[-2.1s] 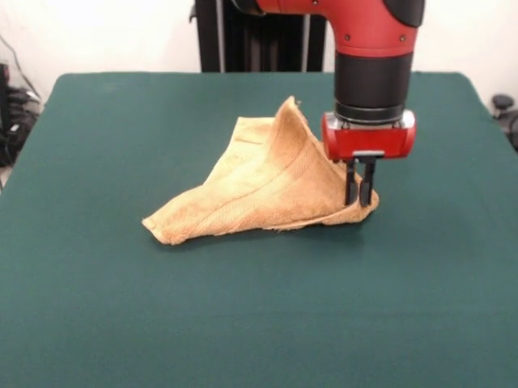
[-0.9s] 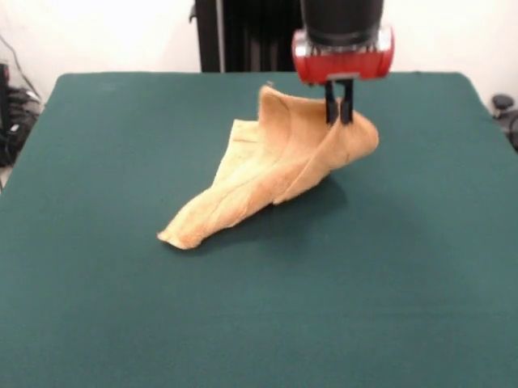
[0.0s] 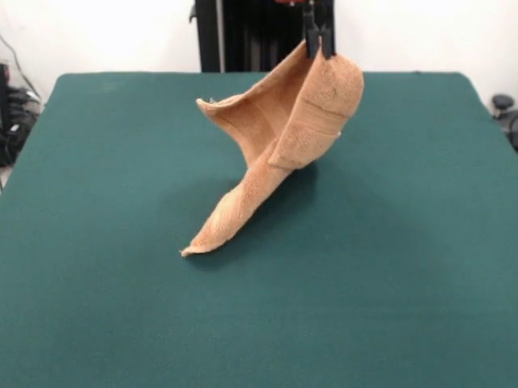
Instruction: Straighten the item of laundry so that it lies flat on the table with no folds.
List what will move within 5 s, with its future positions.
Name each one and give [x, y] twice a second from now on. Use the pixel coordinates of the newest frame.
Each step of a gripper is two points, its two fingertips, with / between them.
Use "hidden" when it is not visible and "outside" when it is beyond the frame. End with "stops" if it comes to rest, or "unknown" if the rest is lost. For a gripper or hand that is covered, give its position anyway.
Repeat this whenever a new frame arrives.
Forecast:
orange towel: [279, 134] [277, 123] [254, 120] [212, 154] [202, 172] [201, 186] [204, 187] [203, 187] [204, 188] [208, 178] [213, 154]
gripper: [322, 56]/[322, 56] [314, 31]/[314, 31] [251, 20]/[251, 20] [142, 94]/[142, 94] [114, 147]/[114, 147] [115, 201]/[115, 201] [117, 195]/[117, 195] [119, 190]/[119, 190] [118, 198]/[118, 198] [144, 165]/[144, 165] [214, 43]/[214, 43]

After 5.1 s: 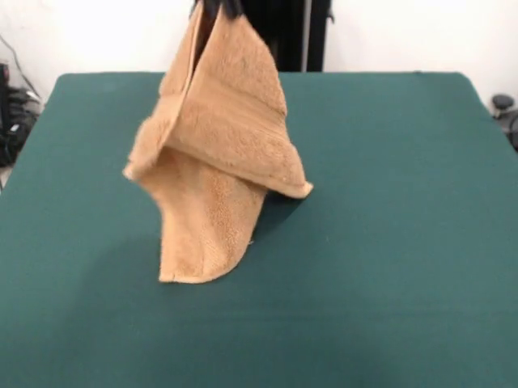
orange towel: [214, 149] [216, 121] [207, 105] [202, 112] [185, 124] [190, 143] [195, 146] [186, 133] [158, 101] [79, 139] [18, 245]
gripper: [226, 14]/[226, 14] outside outside outside outside [178, 38]/[178, 38] [184, 47]/[184, 47] outside outside outside outside

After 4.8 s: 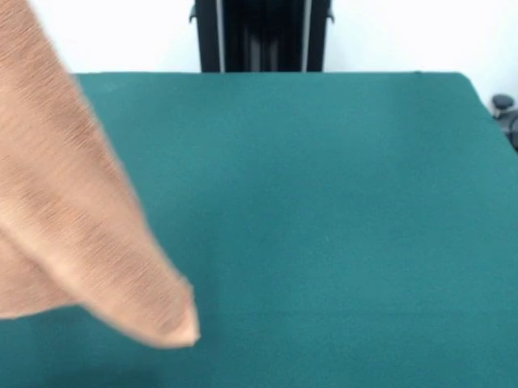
orange towel: [24, 182] [12, 307] [18, 254] [64, 204] [122, 315] [128, 330] stops
gripper: outside outside outside outside outside outside outside outside outside [28, 139]/outside [109, 137]/[64, 120]

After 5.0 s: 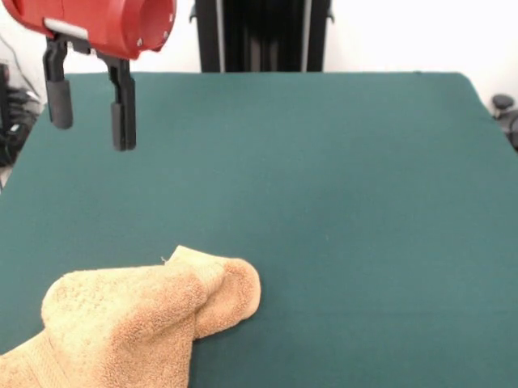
gripper: [112, 146]/[66, 130] [26, 243]/outside [7, 304]/outside [71, 346]/[32, 330] [113, 363]/[75, 348] [135, 362]/[96, 348] [165, 339]/[126, 326] [238, 299]/[198, 289] [288, 273]/[250, 266] [294, 283]/[261, 274] [252, 293]/[220, 283]

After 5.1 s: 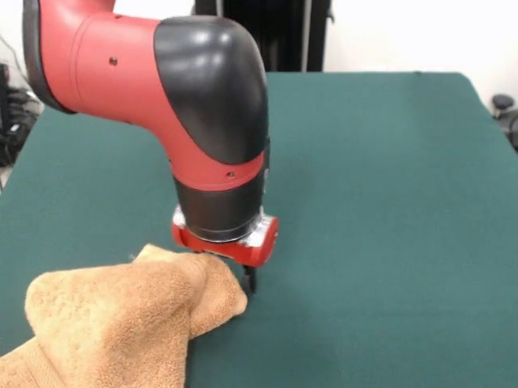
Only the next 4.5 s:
orange towel: [118, 328] [83, 340] [55, 363] [36, 380] hidden hidden hidden hidden hidden hidden
gripper: [242, 296]/[209, 285] [182, 302]/[149, 289] [137, 326]/[99, 311] [110, 322]/[69, 305] [98, 316]/[56, 298] [97, 299]/[54, 281] [76, 276]/[76, 276] [83, 276]/[83, 276] stops

